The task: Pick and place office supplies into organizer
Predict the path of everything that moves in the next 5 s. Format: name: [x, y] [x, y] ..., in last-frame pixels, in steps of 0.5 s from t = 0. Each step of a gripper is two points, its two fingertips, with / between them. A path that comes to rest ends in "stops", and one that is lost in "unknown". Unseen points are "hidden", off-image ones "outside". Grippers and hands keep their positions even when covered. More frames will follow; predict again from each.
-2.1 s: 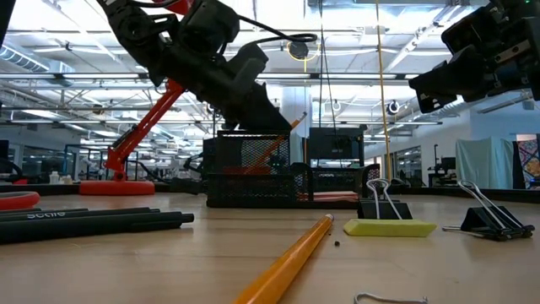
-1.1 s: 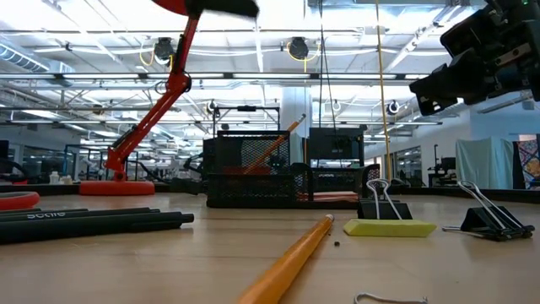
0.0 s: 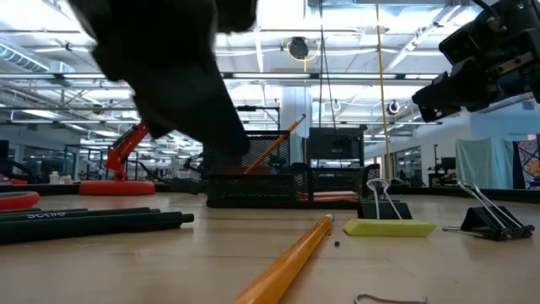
yellow pencil: [283, 270] [283, 270] [283, 270] [283, 270] [283, 270] [283, 270] [283, 270] [283, 270] [284, 270] [286, 270] [251, 270]
robot's left gripper: [238, 144]/[238, 143] outside [286, 84]/[286, 84] [322, 90]/[344, 70] [297, 176]/[351, 141] [298, 207]/[347, 182] [296, 232]/[339, 219] [263, 271]/[302, 272] [273, 289]/[305, 293] [297, 291]/[321, 293] [264, 292]/[282, 300]

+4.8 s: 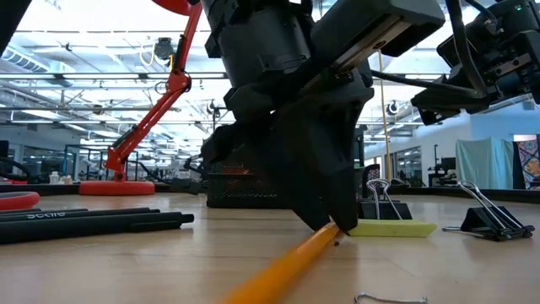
yellow pencil: [284, 270] [200, 269] [163, 263] [163, 239] [209, 176] [260, 120] [308, 56] [304, 75] [303, 78] [301, 96] [296, 119]
black pen: [86, 226] [86, 226] [86, 226] [85, 223] [74, 217] stops
robot's left gripper: [276, 290]/[296, 296] [240, 294]/[255, 302] [221, 294]/outside [222, 296]/[223, 298] [284, 187]/[285, 188] [324, 99]/[325, 98] [346, 30]/[346, 29] [336, 54]/[336, 53] [332, 59]/[333, 58] [327, 67]/[327, 66] [328, 99]/[327, 97]

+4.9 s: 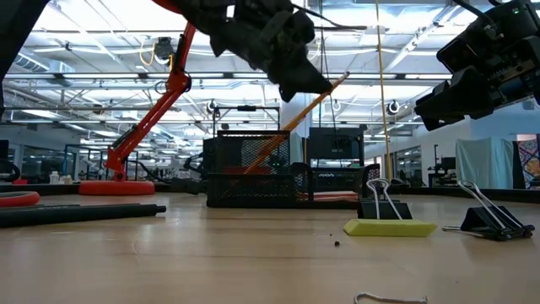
yellow pencil: [299, 116] [286, 131] [286, 131] [286, 131] [286, 131] [286, 131] [284, 131] [279, 132] [284, 124] [300, 87] [299, 62]
robot's left gripper: [330, 92]/[330, 90] [322, 116]/[322, 116] [313, 70]/[313, 70] [308, 53]/[309, 50] [314, 74]/[320, 68] [328, 100]/[333, 95] [323, 126]/[328, 123] [319, 133]/[322, 131] [331, 124]/[333, 124] [344, 65]/[346, 63] [354, 44]/[355, 42]

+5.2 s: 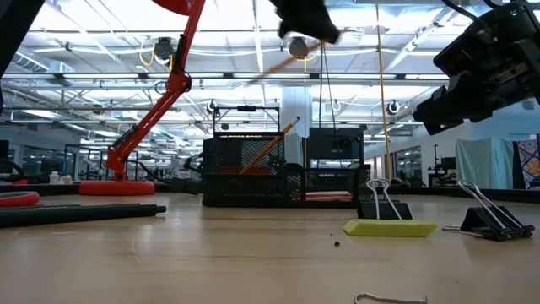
yellow pencil: [292, 60] [256, 22] [263, 67] [255, 98] [255, 125] [257, 144] stops
robot's left gripper: [336, 39]/[336, 38] outside [291, 29]/[292, 27] [273, 63]/[274, 62] [278, 88]/[279, 86] [284, 122]/[285, 121] [285, 116]/[289, 110] [257, 62]/[261, 52] [189, 48]/[189, 47] [194, 27]/[194, 26] [157, 117]/[157, 117]
robot's right gripper: [416, 113]/[416, 113] [416, 106]/[415, 106] [412, 96]/[411, 96] [412, 96]/[411, 96] [410, 92]/[410, 92] [410, 91]/[409, 91] [409, 90]/[409, 91] [409, 89]/[409, 89] [416, 107]/[415, 107] [414, 98]/[414, 98] [406, 70]/[406, 70]

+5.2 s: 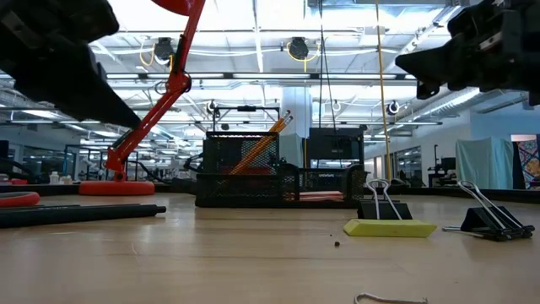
black pen: [70, 215] [70, 215] [70, 215] [66, 216] [58, 216] [56, 216] [56, 216] [62, 216] [68, 216] [77, 216] [77, 216]
black pen: [61, 211] [61, 211] [61, 211] [59, 211] [55, 211] [53, 211] [53, 211] [54, 210] [55, 208] [125, 176] [237, 36]
black pen: [30, 209] [30, 209] [30, 209] [29, 209] [28, 209] [28, 209] [28, 209] [23, 207] [18, 204] stops
robot's left gripper: [138, 122]/[138, 121] [153, 136]/[145, 130] [135, 152]/[127, 136] [121, 191]/[114, 188] [113, 235]/[104, 238] [123, 143]/[116, 133] [100, 181]/[98, 181] [99, 218]/[95, 223] [104, 220]/[103, 221] [191, 167]/[190, 167] outside

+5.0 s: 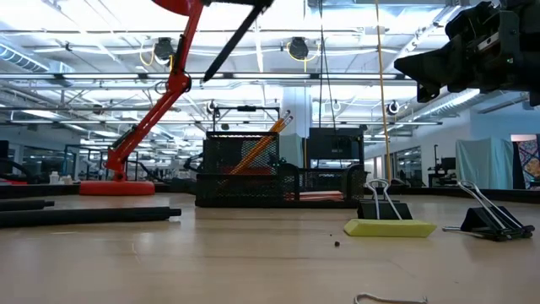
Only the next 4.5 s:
black pen: [237, 36] [245, 67] [250, 111] [254, 144] [251, 155] stops
robot's left gripper: outside [262, 41]/[262, 40] [270, 85]/[271, 84] [275, 122]/[275, 121] [274, 120]/[276, 117] [218, 74]/[215, 68] [133, 174]/[120, 170] [133, 189]/[118, 181] [114, 245]/[99, 254] [120, 245]/[118, 246]

